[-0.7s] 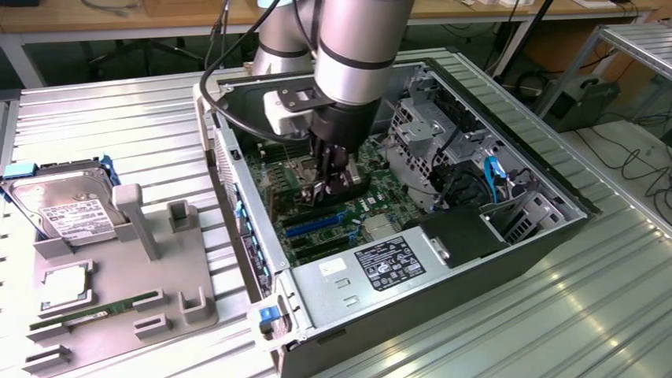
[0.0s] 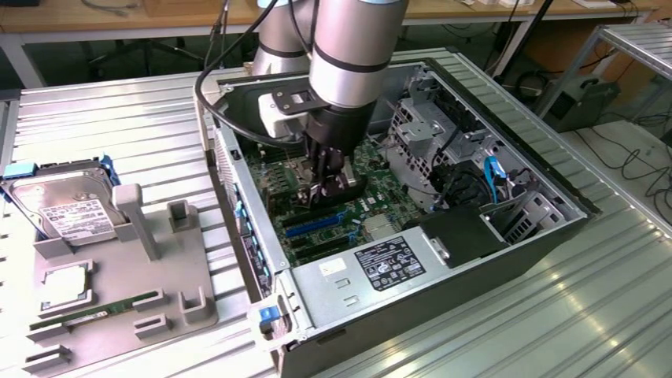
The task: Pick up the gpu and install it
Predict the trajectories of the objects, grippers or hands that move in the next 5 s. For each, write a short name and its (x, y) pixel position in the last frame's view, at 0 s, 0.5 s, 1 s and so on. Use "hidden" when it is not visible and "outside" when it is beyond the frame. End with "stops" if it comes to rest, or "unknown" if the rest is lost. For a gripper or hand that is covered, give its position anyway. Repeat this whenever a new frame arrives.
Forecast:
black graphics card: (328, 194) (327, 196) (326, 197) (326, 199) (326, 200) (326, 202) (325, 203) (325, 204) stops

